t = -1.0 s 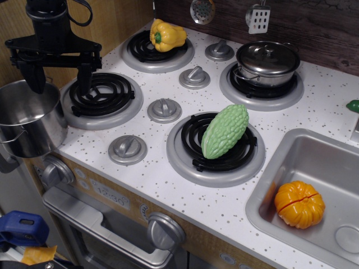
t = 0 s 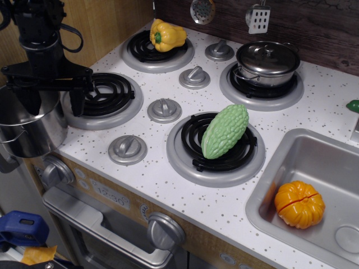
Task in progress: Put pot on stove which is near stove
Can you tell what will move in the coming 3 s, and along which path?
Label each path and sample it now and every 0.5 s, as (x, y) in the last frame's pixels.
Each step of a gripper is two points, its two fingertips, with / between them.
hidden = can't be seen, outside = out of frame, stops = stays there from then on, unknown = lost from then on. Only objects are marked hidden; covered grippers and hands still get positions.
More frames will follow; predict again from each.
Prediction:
open steel pot: (28, 119) (28, 119) (27, 119) (33, 110) (52, 94) (73, 77) (85, 67)
black robot gripper: (34, 115)/(78, 116) (38, 125)/(77, 126) (49, 124)/(67, 125) (61, 115)/(70, 114) (80, 100)/(88, 100) (101, 86)/(108, 85) (113, 77)/(121, 76)

